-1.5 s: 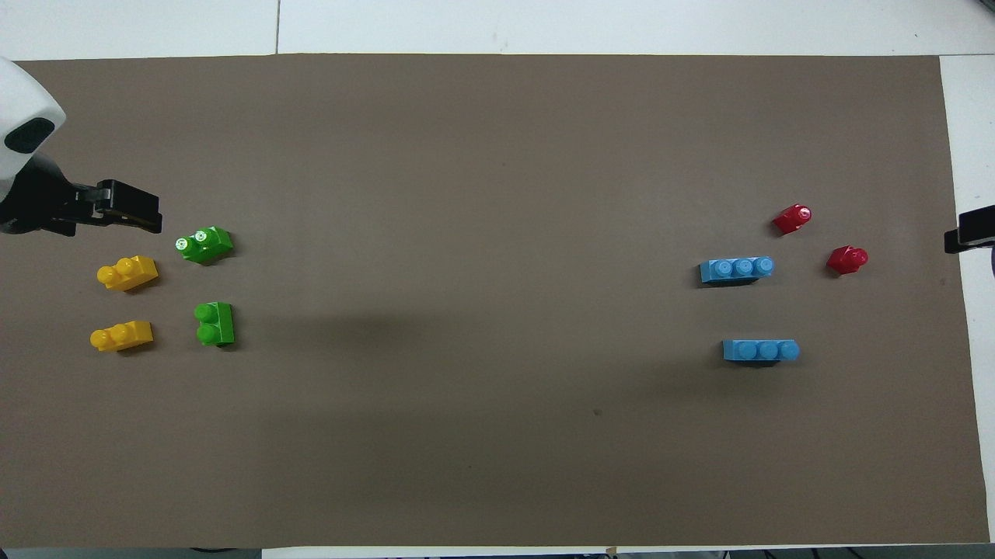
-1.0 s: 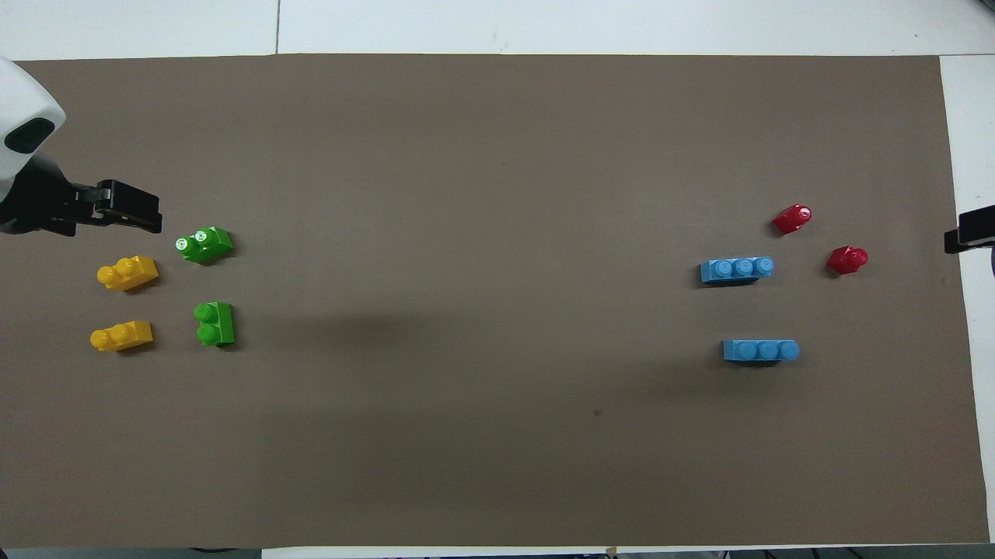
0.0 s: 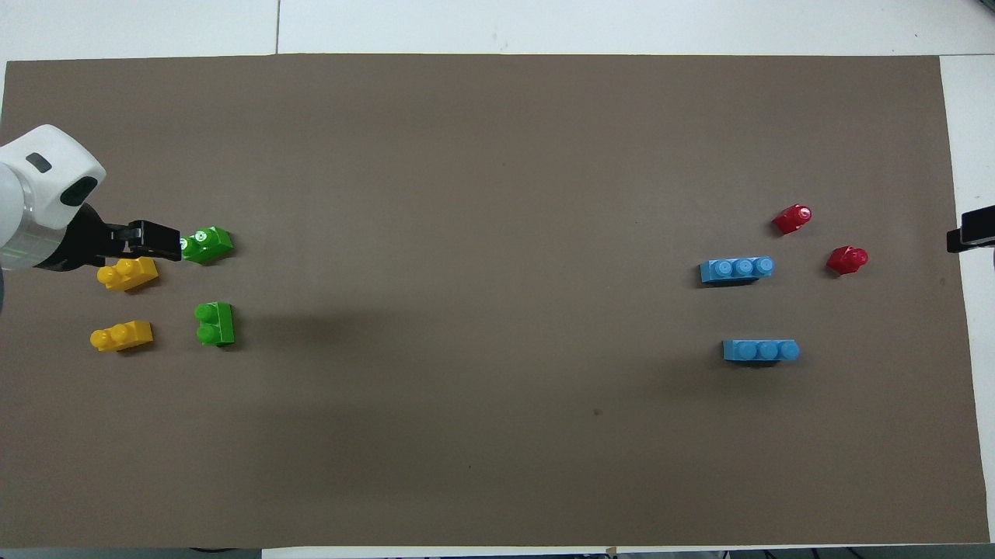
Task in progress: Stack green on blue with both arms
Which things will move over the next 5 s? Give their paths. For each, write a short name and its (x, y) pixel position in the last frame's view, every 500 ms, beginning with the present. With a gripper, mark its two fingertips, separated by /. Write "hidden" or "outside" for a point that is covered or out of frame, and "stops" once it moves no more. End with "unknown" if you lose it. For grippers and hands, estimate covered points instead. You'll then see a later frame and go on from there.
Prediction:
green brick: (215, 323) (215, 323) (215, 323) (215, 323) (215, 323) (213, 322) (186, 304) (206, 292) (246, 292) (269, 296) (316, 291)
robot's left gripper: (172, 251)/(100, 257) (193, 291)/(129, 296) (216, 315)/(157, 320) (228, 320)/(171, 327) (231, 324)/(185, 330) (221, 326)/(200, 329) (195, 306)/(173, 310) (219, 284)/(197, 294) (259, 282)/(239, 295) (281, 283)/(263, 300) (325, 279)/(312, 300)
robot's right gripper: outside/(956, 241) (977, 295)/(915, 235) (915, 294)/(880, 229) (878, 281)/(854, 216) (853, 276)/(830, 216) (824, 281)/(806, 223) (802, 289)/(785, 231) (790, 290)/(776, 236) (773, 295)/(760, 240) (762, 290)/(752, 242) (752, 289)/(744, 243)

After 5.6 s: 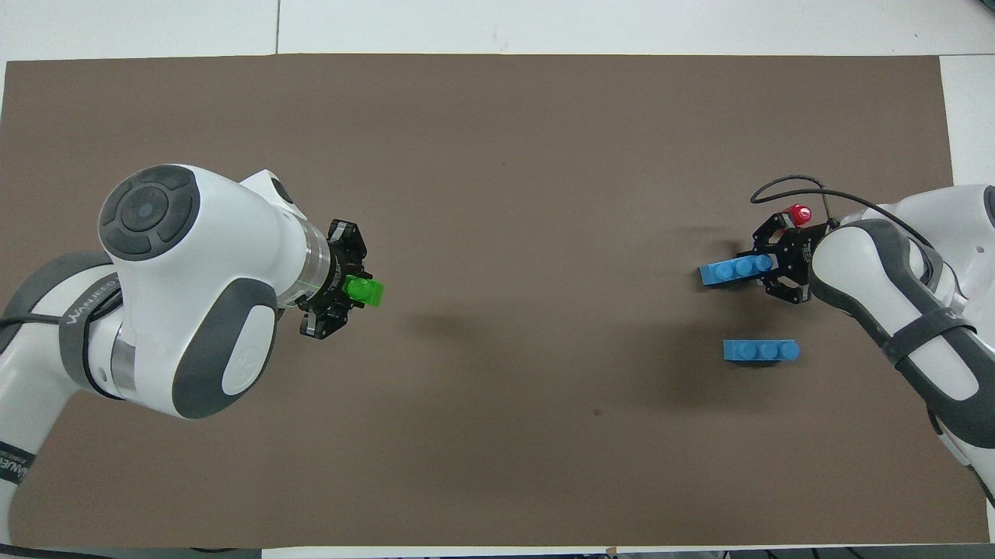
green brick: (359, 289) (372, 274) (380, 267) (388, 264) (401, 261) (427, 261) (465, 277) (486, 282) (491, 283) stops
long blue brick: (737, 270) (666, 257) (562, 256) (504, 279) (500, 287) (505, 287) stops
robot's left gripper: (362, 276)/(355, 299) (378, 260)/(377, 286) (380, 250)/(381, 275) (384, 251)/(388, 274) (406, 251)/(410, 274) (429, 248)/(433, 269) (468, 264)/(471, 285) (488, 265)/(487, 286) (496, 271)/(494, 292) stops
robot's right gripper: (745, 276)/(740, 256) (693, 246)/(689, 226) (561, 272)/(559, 251) (509, 296)/(510, 275) (513, 299)/(514, 279) stops

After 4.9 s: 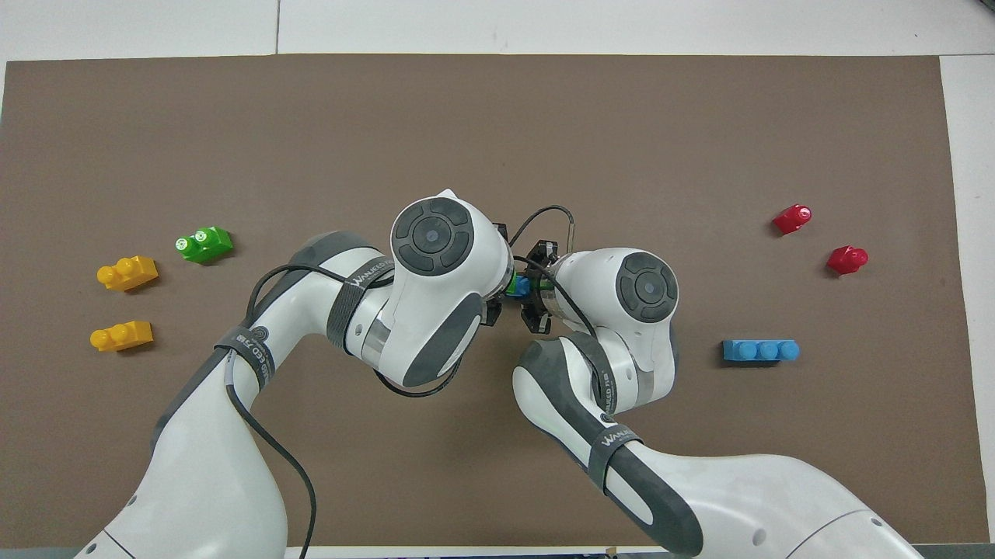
robot's left gripper: (501, 268)/(498, 289) (504, 271)/(501, 292) (506, 271)/(503, 292) (507, 243)/(498, 301) (443, 212)/(437, 276) (333, 217)/(308, 283) (221, 245)/(167, 304) (186, 273)/(111, 303) (159, 266)/(79, 289) (139, 252)/(55, 267) (149, 249)/(66, 256)
robot's right gripper: (519, 296)/(521, 276) (520, 296)/(522, 276) (522, 296)/(523, 276) (522, 295)/(524, 275) (527, 300)/(530, 266) (541, 295)/(547, 241) (654, 259)/(647, 198) (800, 231)/(748, 189) (899, 262)/(817, 250) (928, 257)/(845, 250) (939, 248)/(854, 241)

